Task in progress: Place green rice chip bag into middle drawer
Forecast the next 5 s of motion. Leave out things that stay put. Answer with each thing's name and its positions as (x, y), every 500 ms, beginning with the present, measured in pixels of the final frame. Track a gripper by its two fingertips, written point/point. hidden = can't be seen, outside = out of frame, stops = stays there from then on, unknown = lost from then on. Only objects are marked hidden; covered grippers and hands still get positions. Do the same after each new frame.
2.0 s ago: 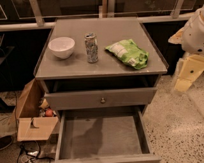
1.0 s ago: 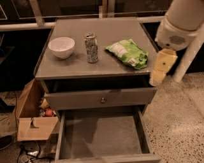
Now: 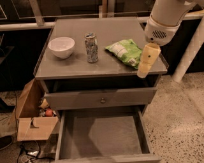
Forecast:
robot gripper: (141, 76)/(148, 37) (134, 69)/(142, 33) (130, 66)/(138, 32) (128, 65)/(137, 33) (127, 63)/(135, 33) (126, 62)/(135, 33) (127, 62)/(136, 34) (126, 64)/(135, 37) (125, 66)/(134, 39) (125, 68)/(134, 42) (127, 67)/(132, 50)

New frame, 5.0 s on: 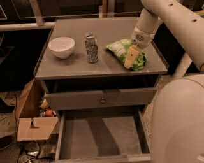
green rice chip bag: (128, 54) (127, 55) (127, 55) (127, 55) (132, 53) (140, 51) (155, 52) (162, 53) (169, 55) (172, 65) (171, 68)
robot gripper: (127, 67)/(132, 50) (127, 66)/(131, 55) (127, 65)/(130, 58) (128, 64)/(131, 57) (134, 60)/(136, 53) (143, 53)/(143, 48) (159, 51)/(159, 45) (167, 52)/(166, 46) (174, 53)/(173, 47) (177, 64)/(175, 57) (177, 67)/(175, 60)

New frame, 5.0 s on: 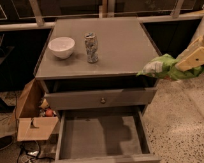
green rice chip bag: (171, 68) (172, 87) (167, 98) (160, 105) (149, 113) (141, 121) (137, 124) (130, 126) (127, 128) (124, 129) (120, 131)
robot gripper: (177, 67)/(175, 60) (178, 87)/(176, 79) (173, 98)/(172, 90) (166, 106)/(165, 97) (154, 115)/(153, 106) (147, 121)/(146, 113) (143, 123)/(142, 116) (136, 125)/(135, 118) (133, 126)/(132, 119) (130, 127)/(129, 121) (126, 129)/(125, 123)

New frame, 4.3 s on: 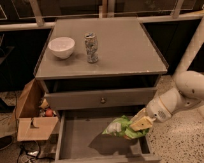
green rice chip bag: (125, 129) (122, 130) (118, 132) (115, 133) (113, 131) (111, 131) (109, 133) (110, 133) (109, 133) (109, 135) (108, 136)
robot gripper: (131, 127)/(130, 120) (127, 128)/(126, 122) (123, 130)/(123, 124) (120, 131)/(119, 125) (117, 130)/(116, 124) (115, 130)/(114, 124) (113, 131)/(113, 126) (113, 131)/(113, 126) (113, 133)/(113, 128) (112, 134)/(113, 129) (112, 136)/(113, 131)

